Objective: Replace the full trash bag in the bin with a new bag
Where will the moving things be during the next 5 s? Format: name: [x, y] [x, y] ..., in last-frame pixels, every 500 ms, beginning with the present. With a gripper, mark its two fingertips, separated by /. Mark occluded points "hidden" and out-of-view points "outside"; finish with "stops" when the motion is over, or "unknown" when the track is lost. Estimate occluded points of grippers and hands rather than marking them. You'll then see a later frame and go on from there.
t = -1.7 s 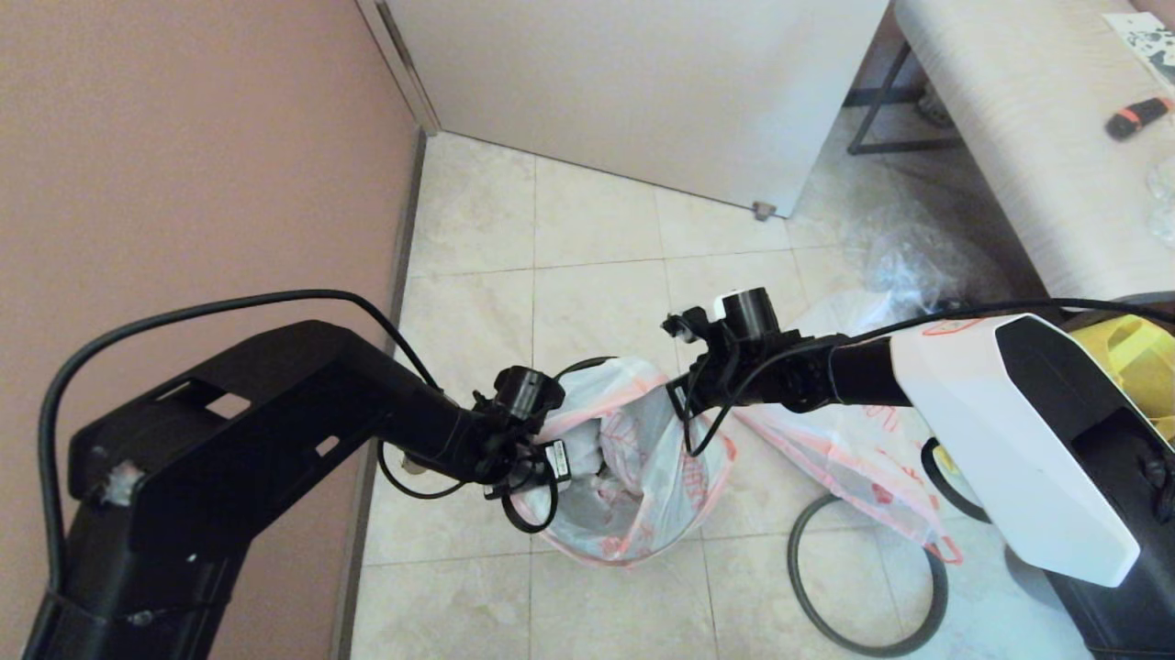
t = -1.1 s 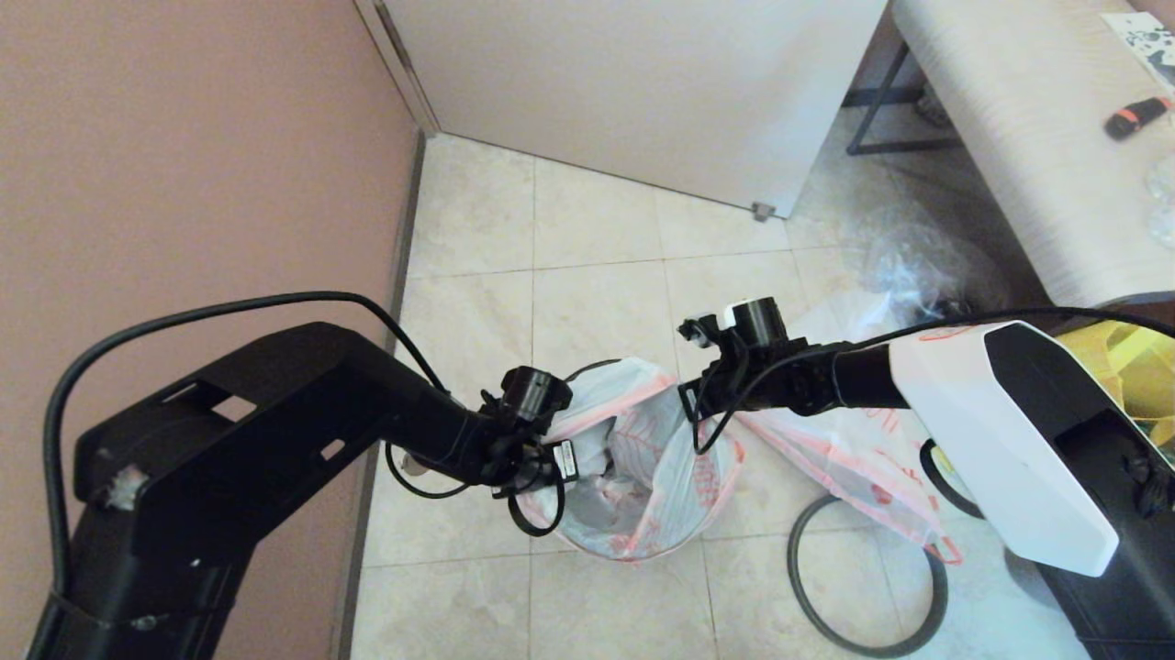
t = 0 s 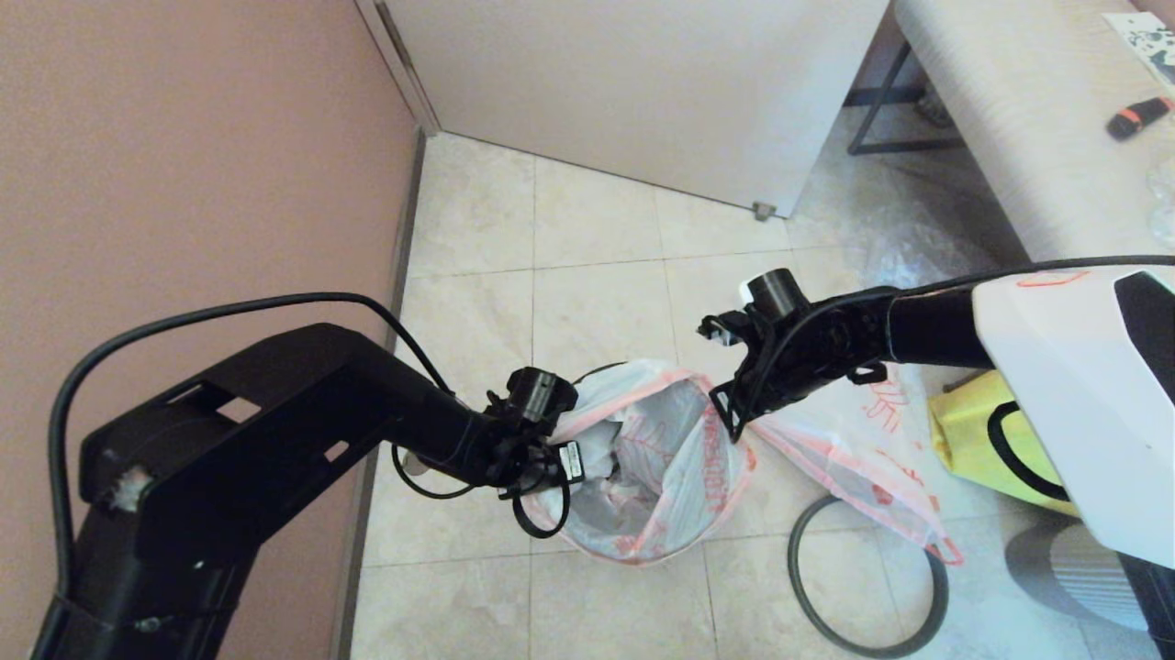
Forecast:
white drawstring bin liner: [639, 464] [641, 464] [650, 470] [660, 479] [663, 483] [664, 485] [664, 487] [663, 488] [661, 489] [659, 489] [655, 473]
round trash bin: [633, 466] [635, 466] [643, 472] [652, 480] [656, 484] [658, 488] [660, 492] [660, 493] [659, 492] [658, 491] [653, 476]
robot's left gripper: [554, 487]/[563, 485] [553, 487]/[561, 485] [566, 497]/[574, 496] [573, 502]/[581, 501] [578, 504]/[586, 503] [582, 505]/[591, 504] [582, 504]/[590, 503] [582, 503]/[590, 502] [580, 502]/[588, 501] [575, 499]/[583, 498] [571, 488]/[579, 486]
robot's right gripper: [721, 409]/[722, 409] [741, 408]/[742, 407] [711, 383]/[712, 382] [678, 418]/[679, 418] [655, 413]/[656, 412] [641, 393]/[642, 392] [648, 370]/[649, 370] [677, 369]/[677, 368] [705, 390]/[706, 389] [740, 418]/[741, 418] [761, 406]/[762, 406]

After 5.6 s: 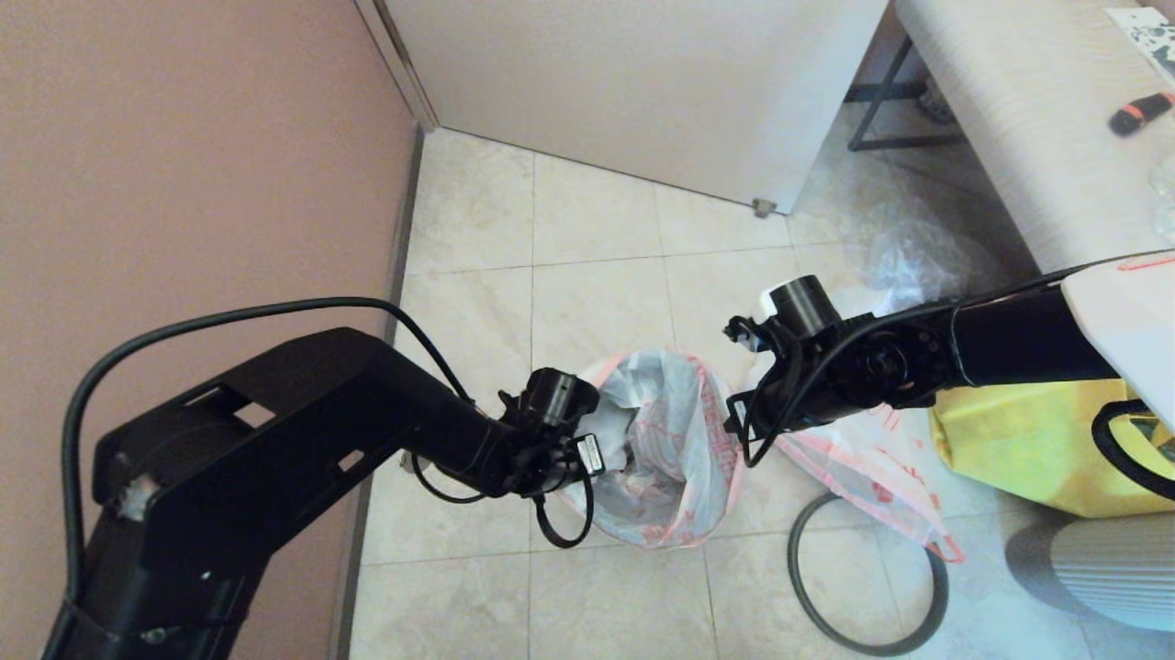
robot's right gripper: [728, 423]/[764, 413] [724, 439]/[762, 426] [742, 434]/[744, 433] [767, 443]/[768, 443] [774, 454]/[776, 454] [750, 435]/[751, 435] [758, 455]/[801, 446] [729, 442]/[794, 431] [686, 433]/[753, 419] [713, 441]/[728, 437] [716, 440]/[721, 439]

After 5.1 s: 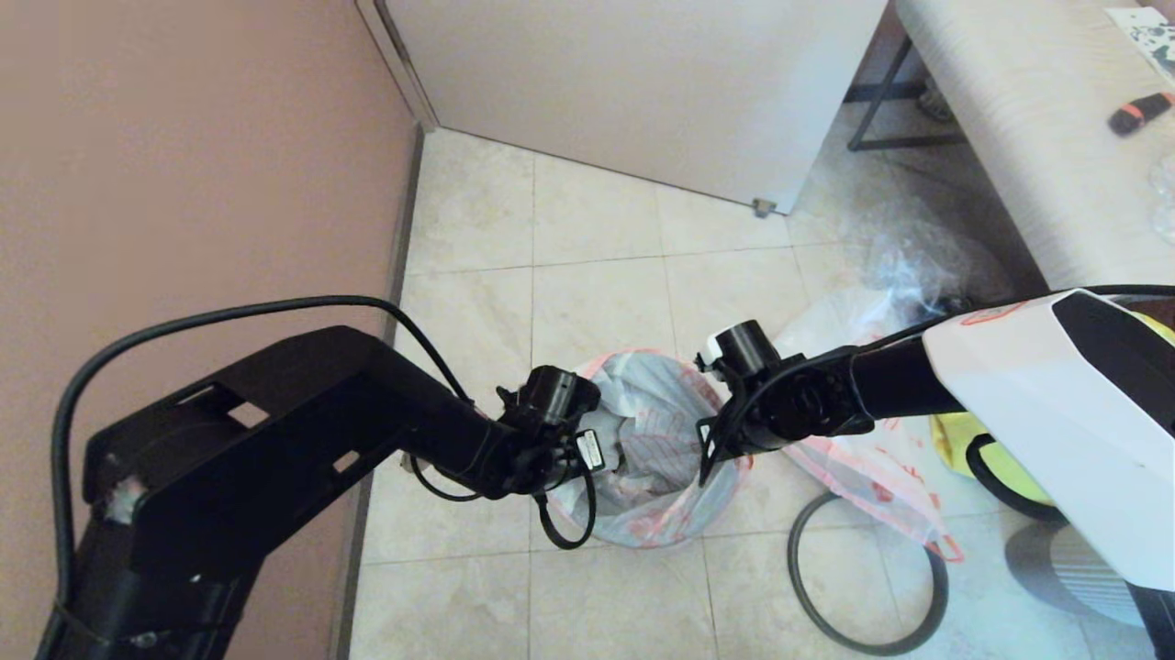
robot's left gripper: [559, 464]/[594, 454] [542, 442]/[603, 425] [536, 434]/[606, 413] [518, 427]/[590, 405] [491, 429]/[566, 413] [483, 442]/[561, 431] [490, 442]/[532, 436] [503, 459]/[504, 459] [521, 458]/[522, 458] [516, 439]/[517, 438] [519, 434]/[520, 434]

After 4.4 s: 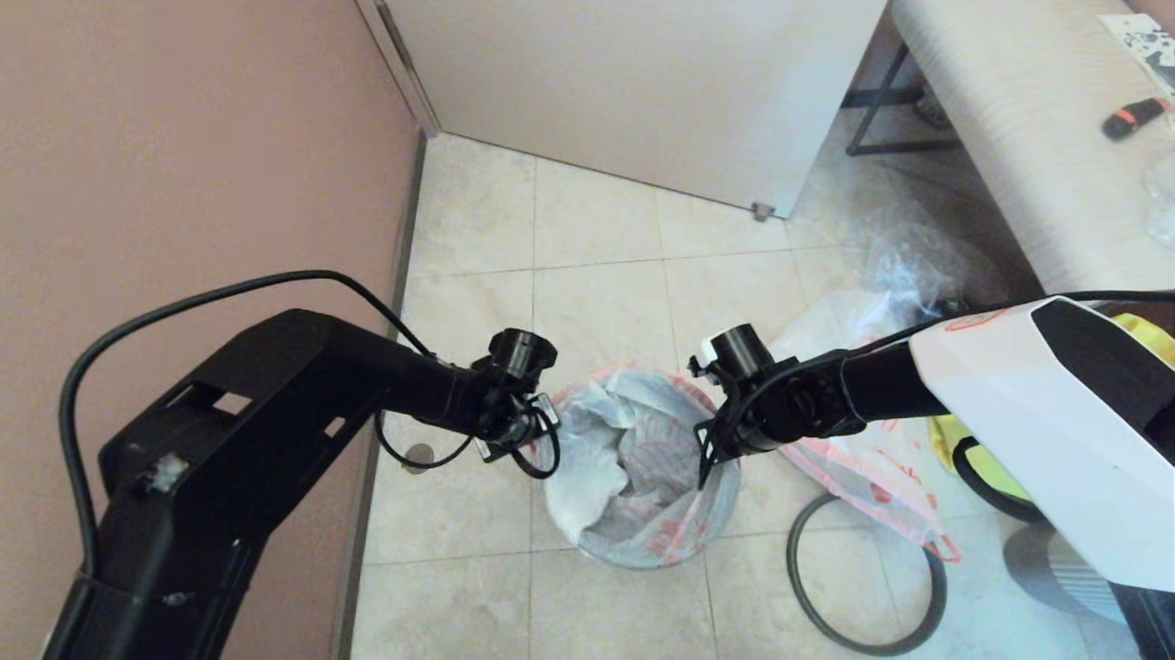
robot's left gripper: [519, 439]/[520, 439] [520, 437]/[521, 436] [505, 429]/[517, 423] [474, 411]/[521, 386] [501, 413]/[540, 395] [531, 418]/[533, 417] [535, 417]/[537, 417] [547, 426]/[549, 426] [576, 452]/[578, 452] [588, 480]/[589, 480] [591, 488]/[592, 488]
robot's right gripper: [728, 438]/[733, 437] [734, 437]/[739, 435] [733, 436]/[738, 434] [730, 434]/[735, 432] [722, 437]/[727, 435] [707, 435]/[740, 422] [745, 440]/[791, 423] [850, 488]/[851, 488] [917, 511]/[918, 510] [973, 543]/[974, 543] [973, 523]/[975, 523]

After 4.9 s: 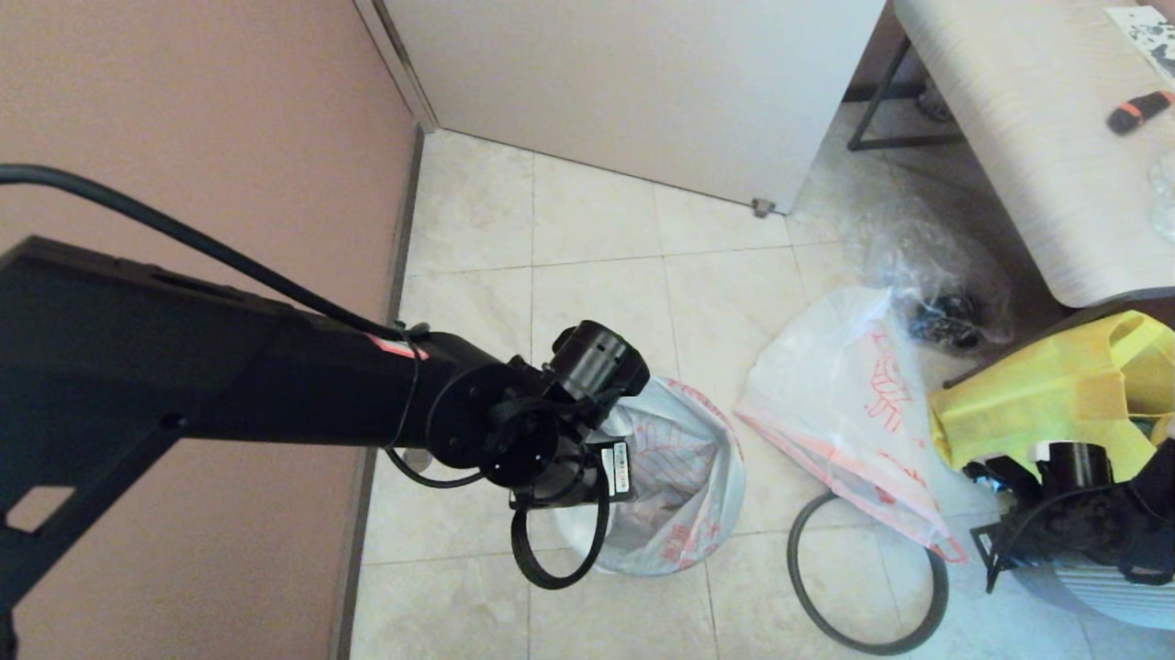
gray plastic rim ring: [867, 570] [867, 570] [867, 570] [867, 570] [863, 567] [864, 574] [893, 577] [910, 540] [889, 498] [817, 457] [702, 427]
robot's left gripper: [591, 487]/[593, 487] [592, 498]/[593, 498] [593, 500]/[595, 500] [592, 498]/[594, 498] [591, 498]/[593, 498] [588, 486]/[590, 486] [589, 474]/[591, 473] [567, 460]/[569, 460] [545, 443]/[546, 443] [511, 405]/[513, 405] [500, 394]/[501, 394]
robot's right gripper: [985, 540]/[986, 540] [961, 521]/[962, 521] [933, 549]/[950, 545] [897, 532]/[934, 518] [900, 531]/[926, 521] [929, 553]/[932, 551] [974, 563]/[978, 561] [995, 498]/[1000, 497] [1006, 450]/[1011, 448] [914, 397]/[919, 395] [784, 374]/[788, 372]

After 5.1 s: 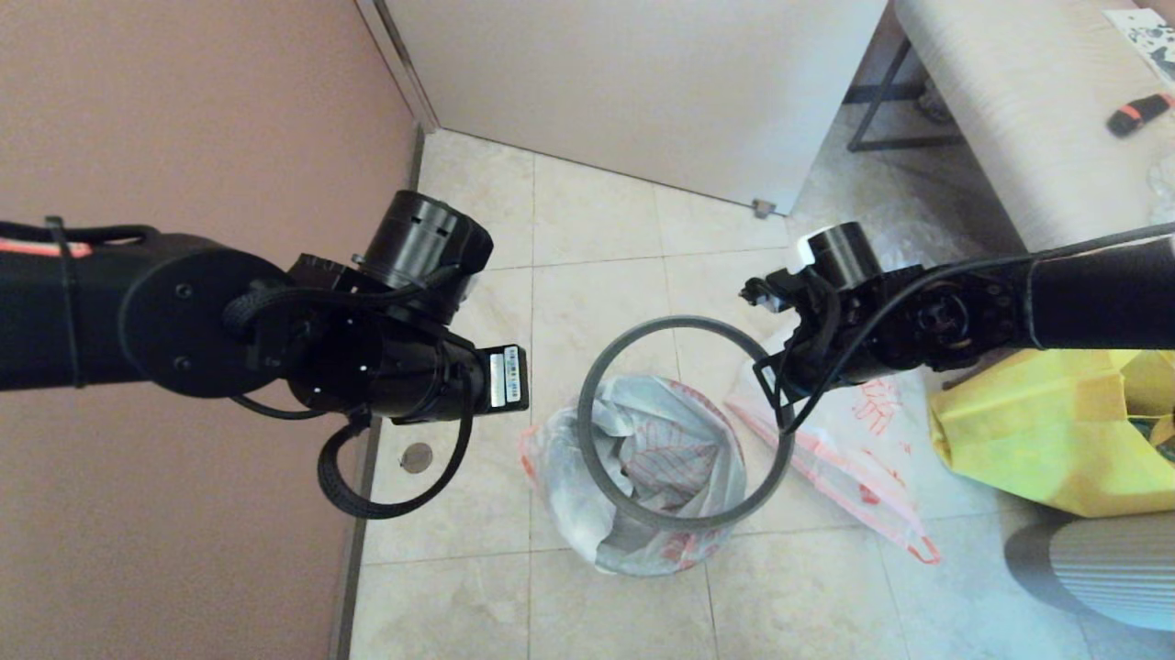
gray plastic rim ring: [687, 424] [661, 446] [635, 468] [635, 467] [638, 463] [638, 466] stops
robot's left gripper: [500, 394]/[502, 394] [499, 390]/[501, 390] [499, 391]/[501, 390] [501, 394]/[503, 394] [505, 399]/[506, 398] [505, 397]/[506, 397] [506, 400]/[508, 400] [506, 400]/[508, 400] [509, 406]/[511, 406] [536, 447]/[538, 447] [556, 457]/[557, 456]
robot's right gripper: [772, 376]/[775, 375] [716, 409]/[720, 408] [709, 419]/[712, 417] [719, 415]/[722, 413] [719, 405]/[723, 403] [718, 416]/[721, 414] [713, 420]/[717, 418] [701, 425]/[704, 423] [700, 426]/[703, 424] [711, 422]/[715, 420] [724, 421]/[727, 419]

